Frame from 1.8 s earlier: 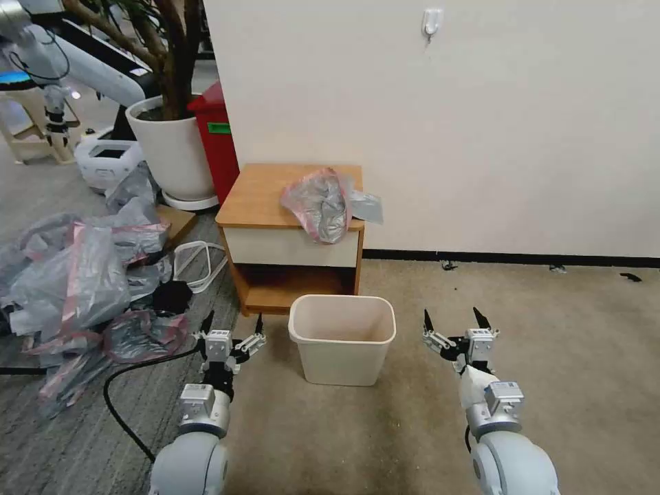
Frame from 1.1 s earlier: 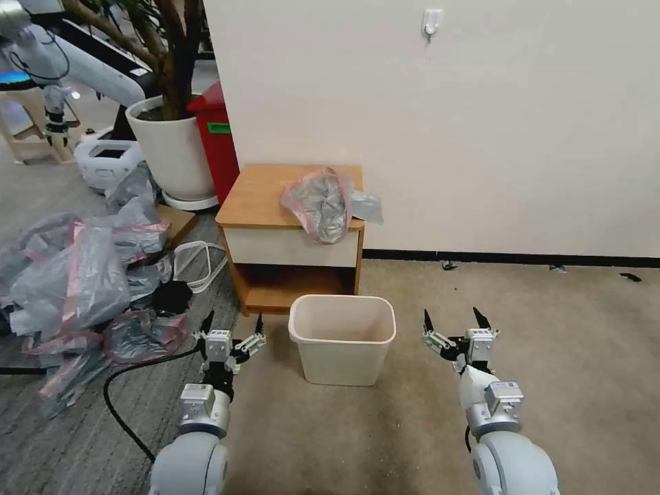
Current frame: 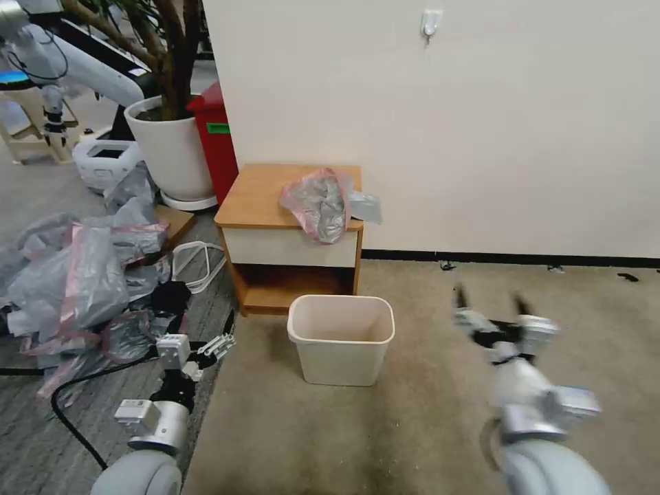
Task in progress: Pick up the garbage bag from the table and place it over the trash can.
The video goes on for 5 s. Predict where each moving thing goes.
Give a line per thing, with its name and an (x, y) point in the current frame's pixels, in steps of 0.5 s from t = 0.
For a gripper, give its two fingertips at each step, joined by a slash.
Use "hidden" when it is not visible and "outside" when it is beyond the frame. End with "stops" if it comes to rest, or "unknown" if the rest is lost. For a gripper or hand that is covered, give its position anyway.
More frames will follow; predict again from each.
robot's left gripper: (183, 312)/(232, 311) (188, 309)/(235, 307) (186, 312)/(233, 310) (171, 318)/(220, 315) (159, 325)/(210, 319) (151, 327)/(203, 321) (148, 329)/(200, 322) (142, 331)/(196, 323) stops
robot's right gripper: (525, 294)/(468, 286) (467, 289)/(423, 281) (446, 268)/(413, 253) (404, 254)/(389, 226) (374, 239)/(366, 206) (376, 234)/(369, 203) (382, 230)/(375, 199) (379, 228)/(372, 197) (373, 227)/(365, 198) (372, 222)/(366, 200) (366, 211)/(364, 206)

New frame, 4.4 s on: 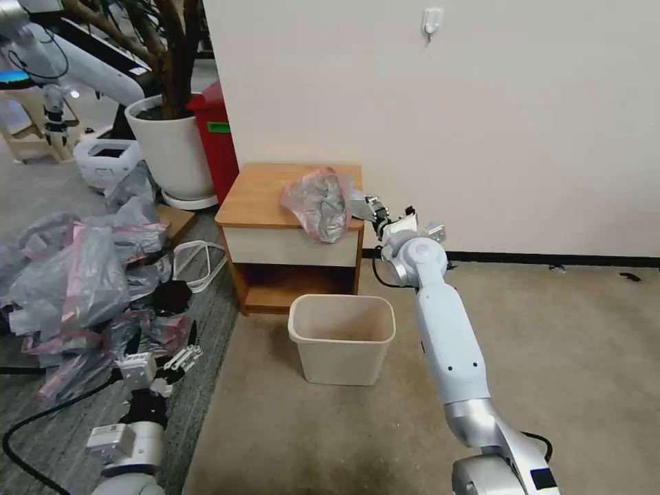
gray garbage bag with pink rim: (326, 204) (326, 204) (326, 204) (319, 214) (311, 230) (297, 276) (297, 311) (300, 319) stops
robot's left gripper: (141, 331)/(195, 323) (141, 333)/(194, 325) (141, 335)/(194, 327) (143, 333)/(196, 325) (149, 330)/(200, 322) (151, 328)/(202, 320) (152, 330)/(203, 322) (158, 326)/(208, 319) (159, 327)/(209, 320) (156, 323)/(207, 317) (165, 318)/(215, 315)
robot's right gripper: (373, 223)/(366, 198) (367, 212)/(365, 204) (367, 208)/(366, 208) (360, 215)/(360, 215) (351, 228)/(351, 228) (350, 265)/(350, 265) (338, 296)/(338, 296) (346, 310)/(346, 310) (360, 307)/(340, 299) (391, 297)/(355, 291) (406, 280)/(366, 284)

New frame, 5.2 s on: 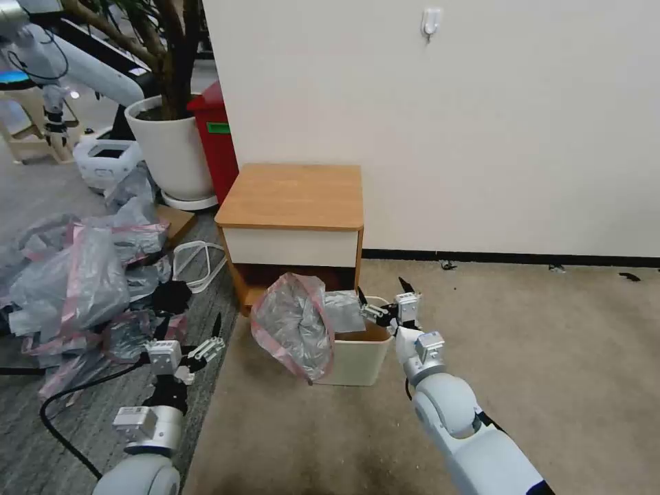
robot's left gripper: (170, 318)/(220, 315) (181, 311)/(229, 309) (191, 306)/(238, 304) (230, 303)/(269, 299) (256, 309)/(294, 307) (259, 314)/(293, 312) (262, 309)/(295, 309) (269, 308)/(301, 307) (274, 315)/(302, 313) (283, 320)/(304, 318) (289, 323)/(300, 321)
robot's right gripper: (398, 280)/(359, 289) (396, 282)/(358, 297) (394, 288)/(358, 308) (407, 288)/(370, 308) (416, 289)/(378, 308) (421, 290)/(382, 308) (426, 292)/(386, 309) (430, 292)/(391, 309) (431, 293)/(392, 310) (434, 294)/(394, 310) (436, 295)/(396, 311)

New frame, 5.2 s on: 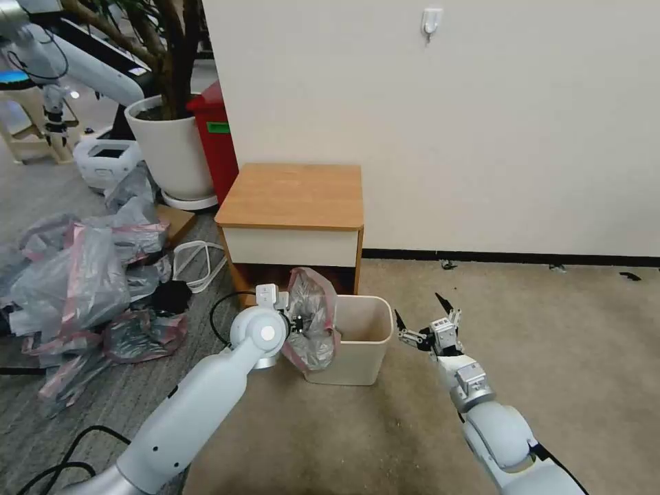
gray garbage bag with pink rim: (311, 322) (312, 322) (312, 324) (310, 331) (310, 337) (310, 335) (315, 333) (317, 333) (319, 333) (322, 332) (329, 332)
robot's left gripper: (291, 324)/(297, 324) (295, 325)/(297, 325) (297, 323)/(299, 323) (296, 324)/(297, 324) (297, 324)/(299, 324) (297, 321)/(299, 321) (305, 317)/(306, 317) (306, 319)/(308, 319) stops
robot's right gripper: (436, 296)/(396, 311) (439, 293)/(398, 309) (450, 290)/(408, 305) (435, 290)/(392, 301) (377, 327)/(344, 332) (359, 323)/(330, 325) (362, 324)/(333, 324) (355, 320)/(330, 320) (354, 318)/(341, 318) (354, 317)/(351, 317) (369, 306)/(369, 306)

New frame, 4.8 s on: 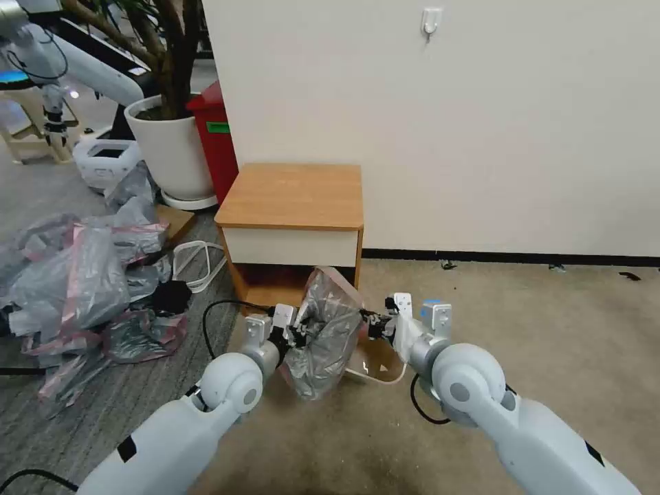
gray garbage bag with pink rim: (323, 332) (336, 331) (348, 330) (353, 324) (355, 318) (356, 305) (351, 296) (351, 294) (357, 296) (361, 295) (363, 294)
cream plastic trash can: (352, 339) (352, 341) (352, 338) (351, 332) (351, 324) (348, 308) (342, 297) (343, 295) (349, 298) (353, 296) (355, 294)
robot's left gripper: (307, 319)/(309, 319) (307, 321)/(308, 321) (308, 318)/(309, 318) (309, 309)/(311, 309) (306, 304)/(307, 304) (303, 293)/(304, 293) (297, 285)/(298, 285) (299, 283)/(300, 283) (304, 286)/(306, 286) (307, 285)/(309, 285) (309, 281)/(311, 281)
robot's right gripper: (362, 312)/(361, 312) (379, 304)/(379, 304) (412, 307)/(411, 307) (431, 317)/(425, 318) (433, 322)/(426, 322) (434, 324)/(434, 324) (451, 317)/(434, 313) (403, 325)/(378, 306) (391, 323)/(370, 301) (388, 322)/(368, 300) (382, 316)/(367, 301)

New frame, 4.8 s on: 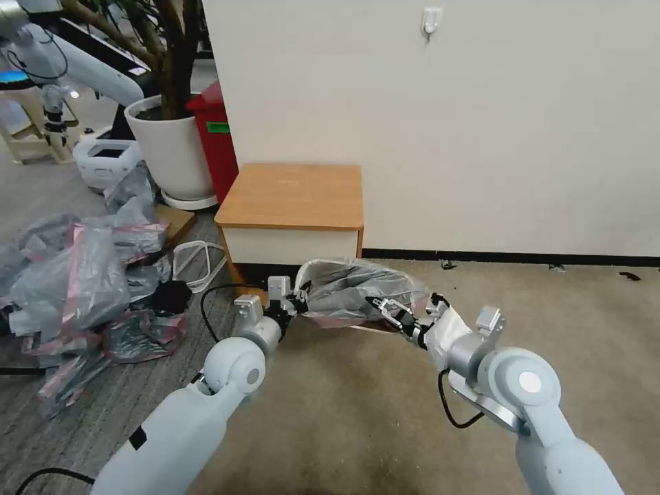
robot's left gripper: (309, 282)/(310, 282) (311, 280)/(313, 280) (312, 281)/(313, 281) (308, 278)/(309, 278) (306, 270)/(307, 269) (302, 267)/(303, 266) (304, 278)/(305, 278) (308, 273)/(309, 272) (311, 270)/(313, 270) (311, 285)/(312, 285) (307, 291)/(309, 290)
robot's right gripper: (384, 318)/(367, 300) (377, 309)/(372, 303) (378, 304)/(378, 304) (386, 306)/(385, 306) (390, 316)/(390, 316) (390, 317)/(390, 316) (387, 313)/(387, 313) (388, 322)/(387, 322) (396, 332)/(396, 332) (400, 339)/(400, 339) (402, 340)/(402, 340)

